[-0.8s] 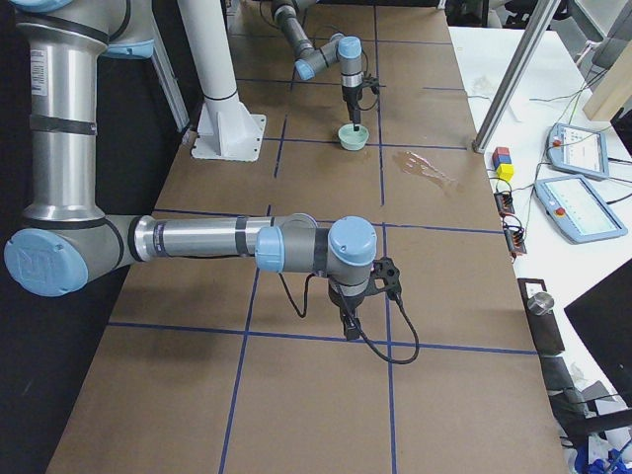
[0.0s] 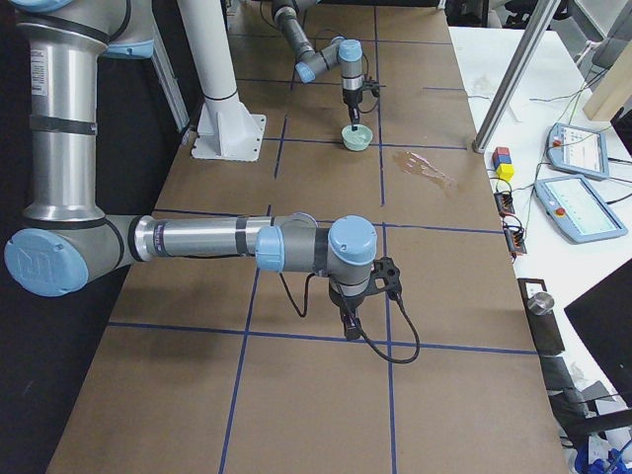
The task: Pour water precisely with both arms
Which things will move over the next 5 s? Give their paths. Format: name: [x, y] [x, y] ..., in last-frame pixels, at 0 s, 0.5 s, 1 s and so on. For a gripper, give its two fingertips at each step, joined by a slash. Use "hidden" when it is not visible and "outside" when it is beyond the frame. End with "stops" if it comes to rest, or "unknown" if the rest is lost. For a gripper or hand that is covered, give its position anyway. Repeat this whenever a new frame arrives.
pale green bowl: [357, 137] [362, 123] [367, 103] [371, 70] [375, 37] [369, 41] [362, 45] [356, 50] [353, 54] stops
robot's left gripper: [355, 135]/[355, 135] [357, 127]/[358, 127] [366, 102]/[367, 102] [378, 67]/[378, 68] [376, 38]/[376, 38] [365, 34]/[365, 34] [362, 41]/[362, 41] [358, 50]/[358, 50] [354, 55]/[354, 55] [352, 58]/[352, 59] [355, 54]/[352, 59]

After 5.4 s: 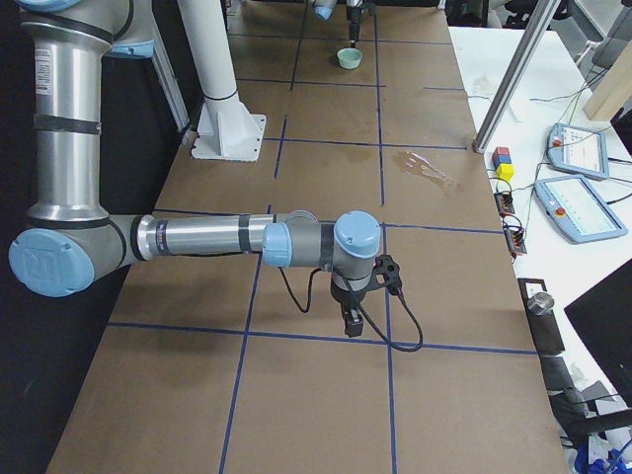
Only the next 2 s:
robot's left gripper: [358, 46]/[355, 52] [365, 17]/[360, 24] outside outside/[349, 0] outside/[348, 1]

